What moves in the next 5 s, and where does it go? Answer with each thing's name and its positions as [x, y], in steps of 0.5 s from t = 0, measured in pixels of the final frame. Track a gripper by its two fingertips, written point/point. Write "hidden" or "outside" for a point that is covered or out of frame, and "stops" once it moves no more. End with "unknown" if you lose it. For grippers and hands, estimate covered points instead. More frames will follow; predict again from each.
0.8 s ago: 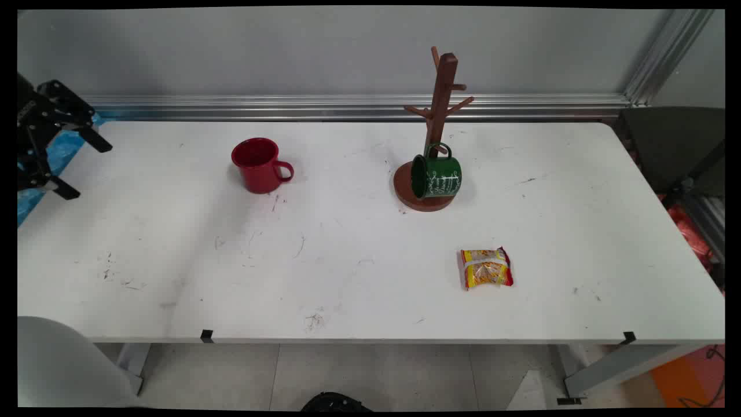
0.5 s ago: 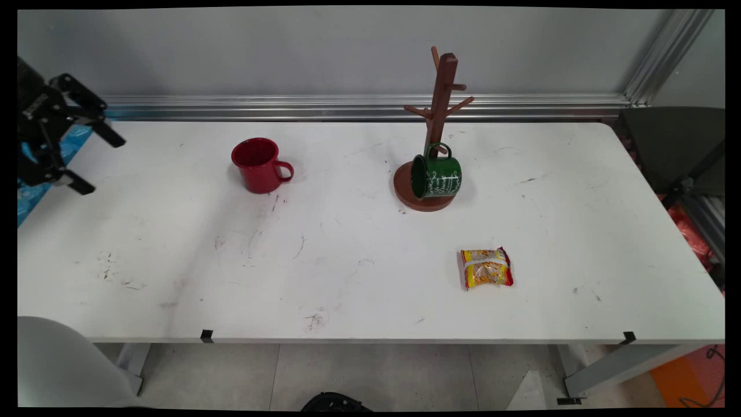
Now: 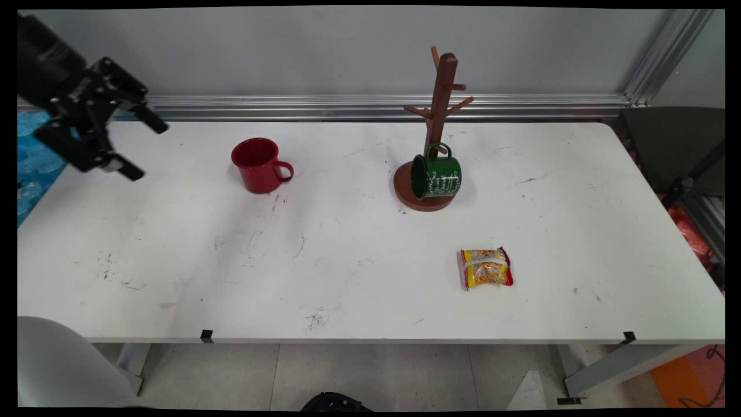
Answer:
black robot gripper: [141, 175]/[166, 127] [194, 166]/[210, 120] [266, 164]/[267, 122] [325, 169]/[320, 137] [379, 177]/[371, 157] [416, 186]/[407, 166] [441, 189]/[431, 169] [453, 189]/[443, 168] [457, 191]/[447, 169] stops

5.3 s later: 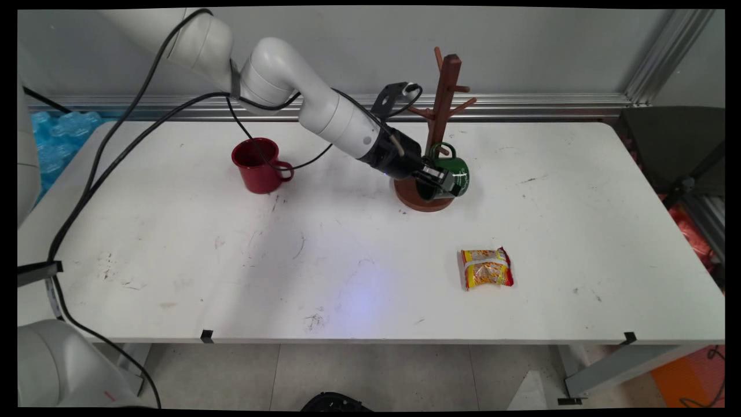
green patterned mug: [443, 175] [446, 174] [446, 169] [447, 164] [433, 166] [402, 165] [355, 157] [323, 155] [295, 164] [279, 181] [275, 195]
black robot gripper: [456, 190]/[450, 174] [461, 186]/[453, 169] [461, 180]/[454, 165] [462, 175]/[455, 160] [448, 180]/[442, 164] [413, 181]/[411, 164] [359, 176]/[364, 158] [320, 174]/[333, 157] [285, 185]/[304, 166] [267, 201]/[288, 182] [262, 214]/[284, 195]

